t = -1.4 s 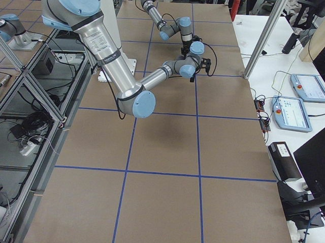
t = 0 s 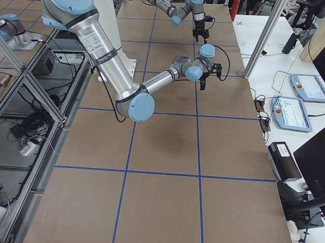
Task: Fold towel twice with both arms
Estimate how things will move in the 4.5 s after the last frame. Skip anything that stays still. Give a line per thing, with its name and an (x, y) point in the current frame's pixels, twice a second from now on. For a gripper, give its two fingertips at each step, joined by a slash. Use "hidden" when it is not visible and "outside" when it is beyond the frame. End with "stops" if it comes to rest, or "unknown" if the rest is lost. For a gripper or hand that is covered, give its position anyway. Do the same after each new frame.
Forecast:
robot's left gripper: (197, 42)/(204, 43) (201, 27)/(206, 31) (199, 11)/(200, 17) (197, 1)/(197, 6) outside/(192, 5) outside outside stops
robot's right gripper: (201, 78)/(201, 88) (211, 97)/(215, 108) (216, 120)/(221, 133) (213, 134)/(216, 150) (205, 147)/(208, 164) (189, 144)/(190, 161) (172, 148)/(171, 165) (169, 152)/(167, 169) (179, 148)/(179, 165) (181, 146)/(182, 164)

